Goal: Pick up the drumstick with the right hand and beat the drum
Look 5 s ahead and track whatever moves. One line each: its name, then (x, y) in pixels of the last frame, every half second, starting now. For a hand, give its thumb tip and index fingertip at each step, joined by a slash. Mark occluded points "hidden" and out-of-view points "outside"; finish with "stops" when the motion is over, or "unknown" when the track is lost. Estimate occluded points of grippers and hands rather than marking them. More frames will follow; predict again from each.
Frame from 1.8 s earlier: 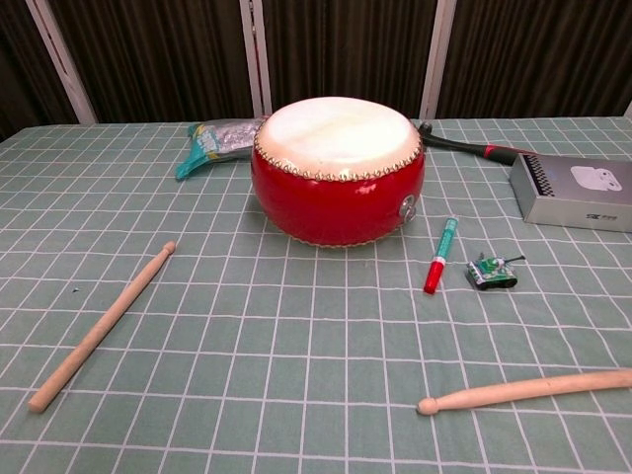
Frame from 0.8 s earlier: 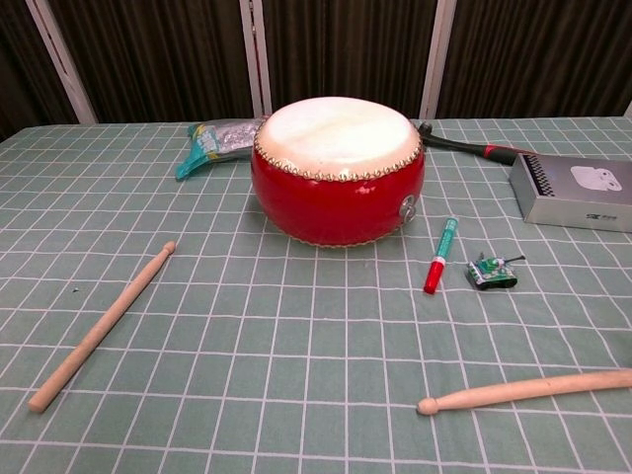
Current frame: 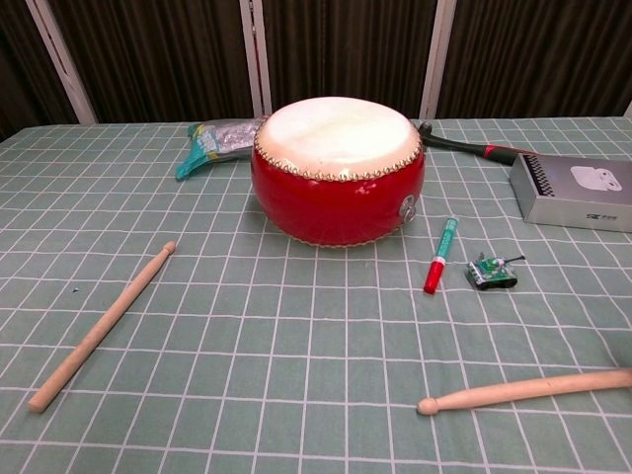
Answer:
wooden drumstick: (541, 387) (541, 387) (541, 387) (541, 387) (541, 391) (537, 352) (604, 183) (583, 106) (525, 80) (488, 87) (457, 96)
right robot hand: outside (630, 390)/(623, 355) (616, 392)/(602, 360) (601, 392)/(589, 363) (599, 395)/(592, 373) (601, 360)/(594, 338) outside outside (568, 80)/(572, 57) (539, 91)/(542, 68) (504, 102)/(507, 77)

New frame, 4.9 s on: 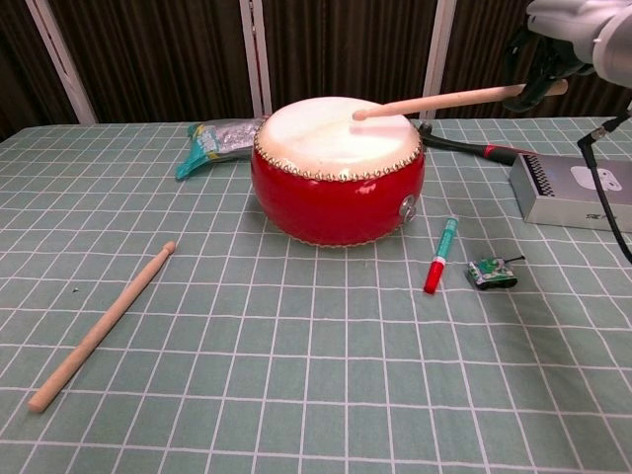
wooden drumstick: (461, 99) (435, 74) (438, 7) (421, 109) (469, 53) (492, 47) (449, 107) (480, 102) (559, 209) (562, 288) (557, 292)
right robot hand: (508, 104)/(511, 79) (483, 87)/(486, 63) (466, 25)/(473, 6) (468, 116)/(462, 92) (479, 58)/(482, 43) (492, 53)/(496, 42) (500, 116)/(495, 91) (539, 111)/(537, 84) (630, 218)/(630, 196) (630, 294)/(626, 272) (630, 279)/(602, 239)

